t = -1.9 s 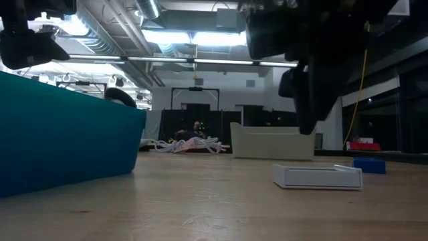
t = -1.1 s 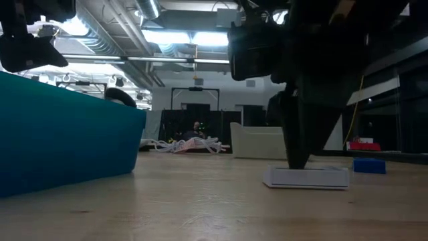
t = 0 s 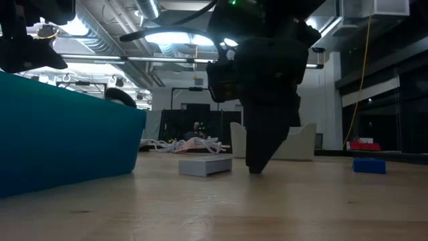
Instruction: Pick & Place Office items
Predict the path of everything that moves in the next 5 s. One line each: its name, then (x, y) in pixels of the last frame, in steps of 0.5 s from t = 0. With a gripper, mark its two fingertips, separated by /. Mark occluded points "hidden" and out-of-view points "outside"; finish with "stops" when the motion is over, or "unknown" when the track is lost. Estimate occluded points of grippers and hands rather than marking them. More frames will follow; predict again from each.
small white box: (205, 165) (205, 165) (205, 165) (206, 165) (209, 166) (212, 166) (209, 166) (202, 167) (180, 165) (172, 165) (177, 164)
robot's left gripper: (63, 66)/(62, 24) (67, 66)/(67, 26) (66, 67)/(66, 27) (67, 68)/(68, 29) (59, 75)/(60, 38) (55, 76)/(55, 38) (56, 76)/(56, 38) (54, 79)/(53, 43) (55, 79)/(55, 42) (56, 79)/(57, 43) (59, 77)/(61, 41)
robot's right gripper: (256, 182)/(258, 188) (215, 137)/(222, 148) (206, 119)/(202, 129) (228, 135)/(211, 138) (214, 153)/(194, 152) (204, 152)/(185, 153) (217, 133)/(196, 138) (233, 165)/(205, 164) (204, 167)/(183, 167) (194, 171)/(176, 172) (185, 122)/(169, 129)

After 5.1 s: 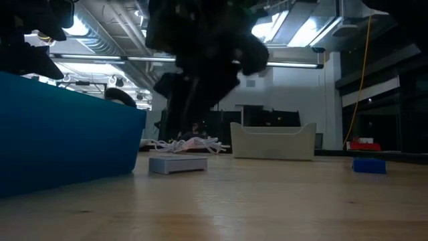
small white box: (178, 164) (177, 163) (167, 156) (165, 155) (189, 135) (220, 110) hidden hidden hidden hidden hidden
robot's left gripper: (60, 77)/(62, 40) (58, 79)/(60, 43) (59, 77)/(62, 41) (59, 78)/(61, 41) (66, 77)/(69, 42) (74, 75)/(76, 42) (80, 74)/(82, 42) (84, 72)/(87, 42) (111, 78)/(117, 53) (166, 89)/(170, 68) (165, 120)/(174, 98)
robot's right gripper: (185, 126)/(168, 132) (186, 153)/(168, 155) (183, 168)/(166, 168) (174, 177)/(163, 177) (186, 160)/(184, 162) (218, 117)/(219, 118) (250, 110)/(251, 111) (278, 139)/(282, 140) (277, 73)/(285, 80) (381, 40)/(390, 58) outside

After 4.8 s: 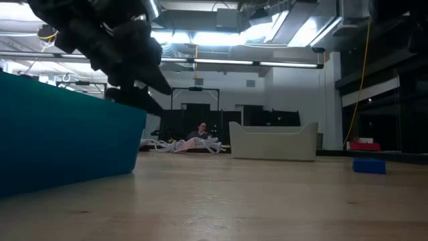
robot's left gripper: (165, 114)/(170, 94) (167, 117)/(181, 92) (168, 116)/(184, 97) (162, 137)/(177, 120) (169, 135)/(184, 116) (168, 136)/(183, 118) (167, 138)/(182, 121) (166, 150)/(182, 134) (163, 150)/(180, 133) (164, 150)/(182, 131) (171, 144)/(188, 123)
robot's right gripper: outside outside outside outside outside outside outside outside outside outside (414, 156)/(391, 154)

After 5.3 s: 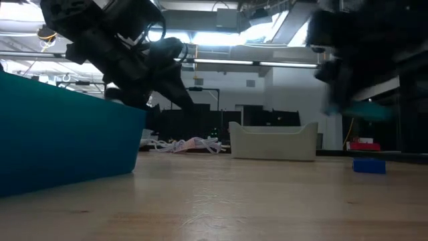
small flat teal item: (360, 110) (315, 110) (288, 110) hidden hidden hidden hidden hidden hidden hidden hidden
small blue box: (369, 165) (369, 165) (369, 165) (369, 165) (369, 165) (369, 165) (369, 165) (369, 165) (369, 165) (366, 165) (333, 140)
robot's left gripper: (179, 138)/(195, 117) (194, 126)/(207, 104) (198, 125)/(208, 104) (201, 120)/(210, 98) (202, 119)/(206, 97) (198, 122)/(201, 101) (188, 128)/(186, 106) (182, 131)/(177, 109) (180, 133)/(175, 112) (180, 134)/(175, 113) (198, 115)/(195, 91)
robot's right gripper: (344, 116)/(334, 119) (273, 100)/(277, 103) (267, 113)/(276, 117) (255, 99)/(269, 113) (279, 93)/(308, 111) (329, 120)/(371, 128) (335, 149)/(382, 153) (334, 153)/(390, 157) (352, 171)/(408, 174) (357, 175)/(391, 178) (311, 145)/(330, 152)

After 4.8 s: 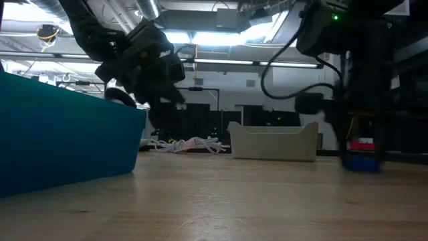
small blue box: (362, 164) (290, 105) (280, 106) (282, 113) hidden hidden hidden hidden hidden hidden hidden
robot's left gripper: (186, 128)/(181, 107) (214, 96)/(212, 72) (223, 81)/(224, 59) (220, 86)/(223, 67) (223, 49)/(225, 29) outside outside outside outside (122, 61)/(116, 44) (122, 77)/(119, 61)
robot's right gripper: (347, 170)/(372, 174) (283, 108)/(297, 118) (272, 106)/(284, 114) (270, 111)/(288, 121) (227, 27)/(233, 52) outside outside outside outside/(325, 13) (346, 33)/(325, 58) (347, 75)/(328, 92)

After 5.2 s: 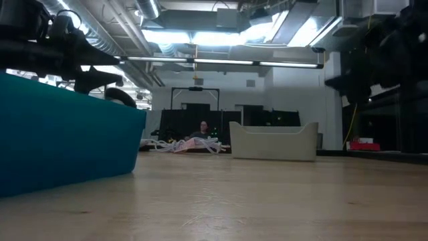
robot's left gripper: (122, 79)/(120, 63) (122, 82)/(120, 66) (121, 73)/(118, 57) (122, 67)/(118, 50) (122, 72)/(119, 56) stops
robot's right gripper: (343, 71)/(326, 88) (358, 51)/(332, 75) (369, 39)/(346, 77) outside/(360, 18) outside/(361, 15) outside/(357, 18) stops

